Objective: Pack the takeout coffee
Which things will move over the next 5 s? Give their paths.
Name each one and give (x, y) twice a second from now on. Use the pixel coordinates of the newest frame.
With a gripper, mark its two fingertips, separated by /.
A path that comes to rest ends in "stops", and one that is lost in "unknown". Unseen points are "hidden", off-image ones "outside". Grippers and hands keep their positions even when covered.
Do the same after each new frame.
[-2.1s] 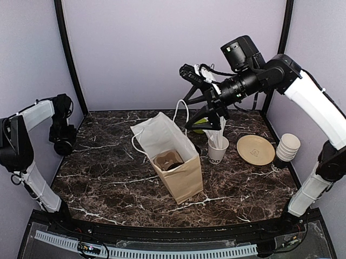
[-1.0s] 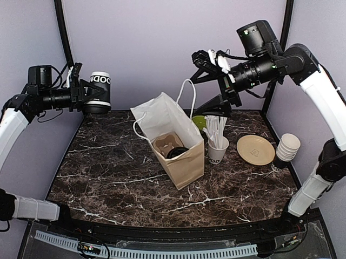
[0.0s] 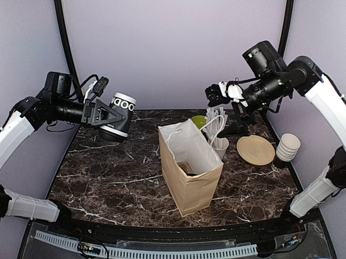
black lidded coffee cup: (118, 117) (134, 145) (138, 156) (138, 158) (137, 143) (134, 115) (131, 111) (133, 109) (133, 106) stops
left gripper: (124, 117)/(122, 114) (138, 146)/(136, 141) (139, 155)/(140, 149) (136, 152)/(139, 147) (115, 124)/(117, 128) (89, 85)/(92, 103) (100, 85)/(106, 104) (105, 88)/(111, 110) (107, 91)/(112, 114) (109, 92)/(113, 115) (111, 93)/(117, 113)
right gripper: (209, 105)/(217, 136) (166, 125)/(175, 147) (145, 142)/(155, 161) (136, 149)/(147, 167) (137, 135)/(144, 153) (140, 108)/(140, 127) (137, 103)/(136, 122) (138, 101)/(137, 120) (138, 98)/(137, 116) stops

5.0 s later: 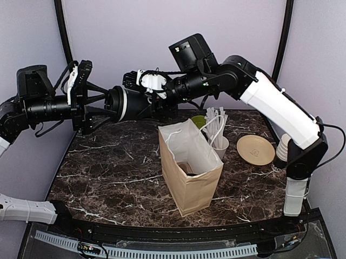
brown paper bag: (190, 167) (190, 167) (190, 167) (190, 167) (187, 166) (180, 163) (162, 161) (153, 161) (146, 171) stops
black lidded coffee cup: (133, 105) (135, 107) (131, 106) (132, 106) (129, 102) (122, 96) (109, 95) (110, 116) (113, 134) (118, 148) (135, 161)
black lidded coffee cup: (192, 182) (192, 182) (192, 182) (192, 182) (193, 180) (193, 176) (177, 170) (168, 168) (165, 175) stops
cardboard cup carrier: (188, 175) (188, 175) (188, 175) (188, 175) hidden hidden hidden (155, 169) (152, 172) stops
left gripper: (111, 93)/(117, 113) (114, 97)/(119, 115) (114, 98)/(119, 113) (116, 98)/(122, 111) (114, 96)/(121, 107) (107, 90)/(114, 101) (87, 87)/(92, 101) (88, 106)/(93, 122) (92, 121)/(96, 138) (98, 133)/(101, 148) (121, 145)/(125, 162)
right gripper: (138, 97)/(137, 115) (138, 99)/(137, 119) (190, 114)/(189, 117) (203, 131)/(202, 135) (203, 136)/(202, 140) (190, 129)/(188, 133) (165, 128)/(164, 132) (151, 133)/(150, 137) (148, 146)/(147, 150) (150, 140)/(149, 144) (153, 146)/(153, 150)

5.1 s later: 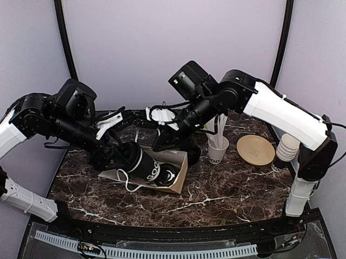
brown paper bag: (146, 170) (159, 185) (164, 188) (167, 186) (176, 180) (180, 177) (181, 175) (182, 173) (172, 161) (174, 168) (173, 176)
black lidded coffee cup: (138, 163) (134, 161) (135, 158) (140, 155) (150, 149) (155, 132) (153, 128) (150, 128) (151, 140) (155, 163) hidden
black lidded coffee cup: (166, 175) (171, 193) (173, 199) (175, 198) (180, 193) (187, 190) hidden hidden (184, 166) (183, 170) (186, 176)
cardboard cup carrier: (154, 173) (164, 186) (169, 190) (170, 189) (174, 187) hidden hidden hidden (167, 165) (165, 175) hidden
left gripper: (125, 147)/(129, 164) (127, 151)/(129, 168) (129, 150)/(131, 169) (132, 146)/(134, 166) (141, 139)/(144, 159) (144, 122)/(148, 140) (142, 117)/(147, 136) (138, 117)/(143, 136) (138, 126)/(141, 147) (147, 152)/(150, 172) (149, 161)/(150, 181)
right gripper: (154, 147)/(154, 151) (160, 159)/(161, 163) (158, 156)/(164, 167) (156, 146)/(165, 164) (178, 151)/(176, 155) (184, 146)/(182, 150) (185, 143)/(184, 146) (185, 140)/(184, 143) (171, 135)/(172, 139) (168, 144)/(169, 148) (174, 152)/(176, 156)

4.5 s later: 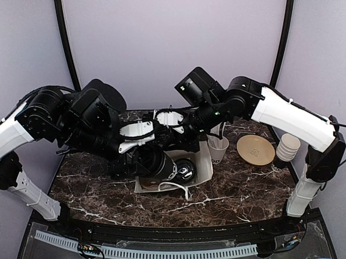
brown paper bag: (174, 168) (173, 176) (173, 184) (171, 185) (169, 185) (161, 183) (159, 183) (158, 182) (157, 183) (156, 185) (157, 189)
black lidded coffee cup: (155, 163) hidden hidden hidden hidden hidden hidden (148, 174) (147, 176) (146, 178) hidden
black lidded coffee cup: (183, 170) (186, 176) (190, 182) (188, 182) (185, 180) (181, 180) (180, 179) (179, 177) (178, 180) (177, 184) (177, 190)
left gripper: (147, 152)/(150, 172) (149, 161)/(150, 181) (151, 171)/(151, 191) (150, 172)/(150, 192) (149, 171)/(149, 191) (148, 170)/(148, 189) (147, 168)/(147, 188) (147, 166)/(147, 186) (147, 168)/(147, 187) (146, 171)/(146, 190) (147, 175)/(146, 195)
right gripper: (168, 144)/(169, 148) (174, 152)/(176, 156) (181, 161)/(183, 164) (181, 165)/(183, 169) (179, 169)/(181, 172) (175, 169)/(177, 172) (172, 166)/(175, 170) (172, 161)/(174, 164) (171, 164)/(173, 167) (170, 167)/(173, 170) (171, 172)/(174, 175)

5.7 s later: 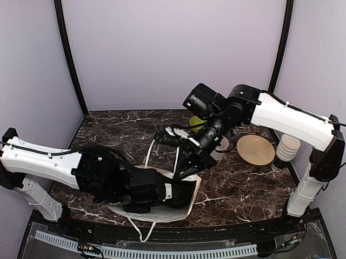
brown paper bag: (156, 193) (156, 192) (156, 190) (156, 188) (157, 187) (155, 189) (154, 189) (152, 186) (152, 183) (163, 175) (161, 175)
black lidded coffee cup: hidden hidden hidden hidden hidden hidden hidden hidden (144, 189) (148, 179) hidden
black lidded coffee cup: (178, 194) (177, 193) (177, 192) (177, 190) (177, 189) (175, 190) (172, 191) (171, 192) (171, 193) (173, 186) hidden
left gripper: (147, 179)/(145, 200) (147, 178)/(145, 199) (147, 177)/(145, 198) (147, 176)/(145, 197) (148, 175)/(145, 196) (146, 176)/(143, 197) (143, 177)/(141, 198) (143, 178)/(139, 198) (144, 179)/(138, 196) (151, 174)/(143, 187) (154, 174)/(142, 186)
right gripper: (174, 176)/(176, 180) (178, 159)/(181, 169) (182, 143)/(186, 159) (178, 145)/(182, 157) (172, 155)/(176, 161) (167, 158)/(172, 164) (165, 159)/(170, 165) (164, 157)/(170, 163) (165, 150)/(172, 155) (176, 122)/(186, 123) (183, 111)/(197, 114)

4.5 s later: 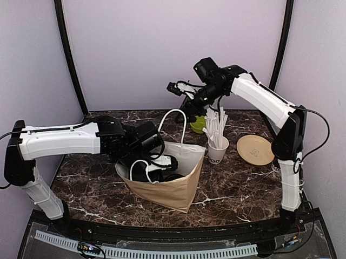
brown paper bag: (163, 175) (161, 175) (155, 172) stops
white wrapped straw: (220, 135) (220, 135) (220, 135) (220, 135) (220, 135) (220, 135) (222, 127) (226, 95) (201, 96) (187, 114) (180, 132)
left gripper: (152, 174)/(143, 186) (154, 174)/(142, 186) (156, 172)/(138, 181) (152, 143)/(128, 147) (143, 99)/(124, 102) (140, 88)/(123, 93) (137, 89)/(122, 94) (129, 81)/(118, 86) (113, 77)/(102, 83) (108, 80)/(97, 86) (108, 84)/(97, 90)
right gripper: (176, 120)/(187, 121) (183, 111)/(198, 114) (186, 113)/(201, 115) (206, 112)/(215, 116) (223, 116)/(226, 120) (219, 109)/(223, 112) (223, 97)/(225, 100) (237, 62)/(237, 65) (216, 57)/(217, 61) (211, 70)/(211, 75) (216, 85)/(215, 91)

